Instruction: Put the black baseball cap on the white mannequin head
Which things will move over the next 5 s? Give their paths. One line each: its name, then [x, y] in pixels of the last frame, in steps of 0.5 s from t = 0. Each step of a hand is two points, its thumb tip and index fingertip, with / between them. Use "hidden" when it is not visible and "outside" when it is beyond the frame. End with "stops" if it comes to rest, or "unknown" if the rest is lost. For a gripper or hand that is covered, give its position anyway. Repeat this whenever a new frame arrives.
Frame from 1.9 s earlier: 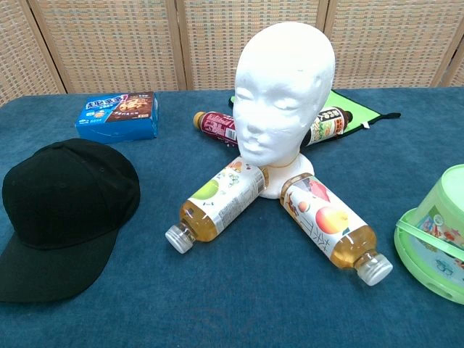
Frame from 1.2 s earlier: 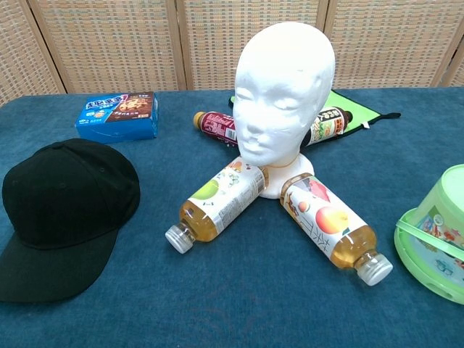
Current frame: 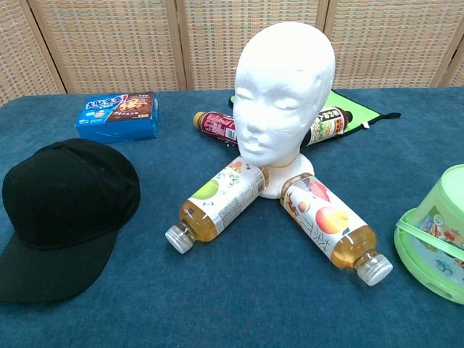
black baseball cap: [66, 217] [66, 217] [66, 217] [66, 217] [66, 217] [66, 217] [67, 217] [68, 216] [71, 200] [63, 178] [66, 169]
robot hand: outside outside [0, 294]/[26, 195] [0, 304]/[35, 205] [0, 308]/[43, 210] [3, 309]/[50, 212] [11, 304]/[62, 213] [18, 306]/[71, 218] [29, 273]/[72, 215] [23, 241]/[56, 208] [17, 219]/[39, 204]

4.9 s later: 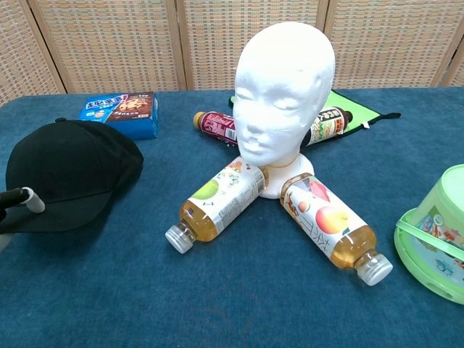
black baseball cap: [67, 173] [64, 154] [48, 133] [42, 94] [69, 42] [105, 0] [195, 0] [274, 0] [290, 3] [285, 17] [284, 24]
robot hand: [17, 226]/[41, 209] [13, 191]/[30, 183] [0, 152]/[0, 140] [0, 94]/[0, 81] outside outside outside [243, 0]/[265, 0] [246, 0]/[270, 0] [246, 9]/[276, 0] [249, 25]/[287, 12]

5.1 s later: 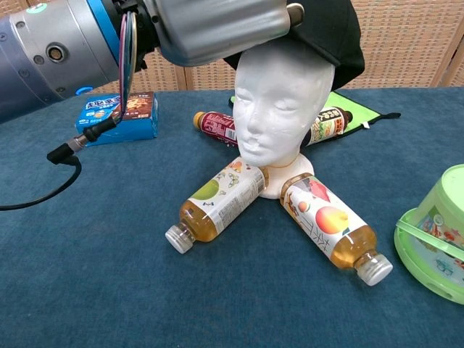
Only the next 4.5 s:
black baseball cap: [284, 25] [287, 33] [288, 47] [276, 47] [273, 48] [280, 52] [281, 56] [279, 60] stops
robot hand: [250, 29]/[290, 15] [252, 34]/[295, 20] [258, 30]/[304, 14] [242, 30]/[286, 12] [234, 34]/[278, 15] [226, 47]/[289, 24] [209, 58]/[302, 20] [187, 61]/[277, 20] [143, 71]/[241, 9] [60, 98]/[137, 1]

